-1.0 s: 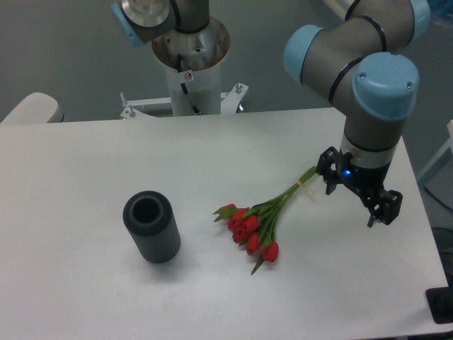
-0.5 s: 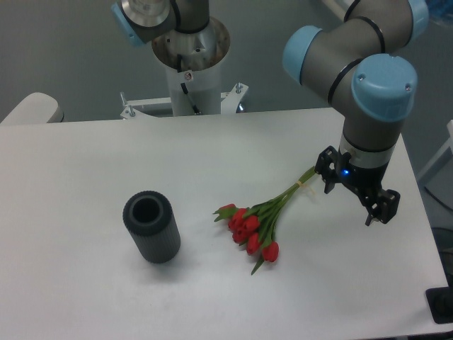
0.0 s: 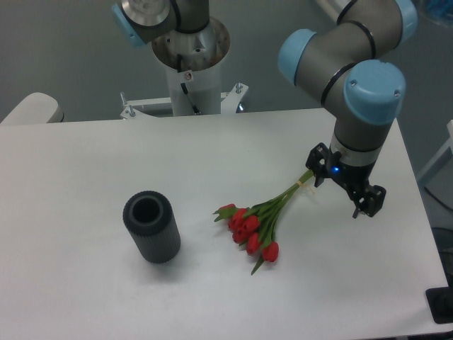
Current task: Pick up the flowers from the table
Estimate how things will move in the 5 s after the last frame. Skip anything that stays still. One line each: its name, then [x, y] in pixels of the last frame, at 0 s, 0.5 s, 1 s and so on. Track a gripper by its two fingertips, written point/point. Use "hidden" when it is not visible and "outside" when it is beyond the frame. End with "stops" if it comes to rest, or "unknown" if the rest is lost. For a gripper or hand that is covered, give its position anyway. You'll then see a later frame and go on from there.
bouquet of red tulips: [263, 218] [263, 218] [263, 218] [263, 218] [263, 218] [263, 218] [263, 218] [263, 218] [267, 221] [278, 225] [271, 236]
gripper: [356, 213]/[321, 185] [333, 202]/[300, 178] [321, 207]/[290, 184] [302, 205]/[273, 183] [293, 210]/[265, 188] [291, 211]/[262, 190] [290, 212]/[262, 192] [281, 209]/[272, 202] [283, 210]/[276, 205] [295, 213]/[290, 209] [290, 222]/[284, 218]

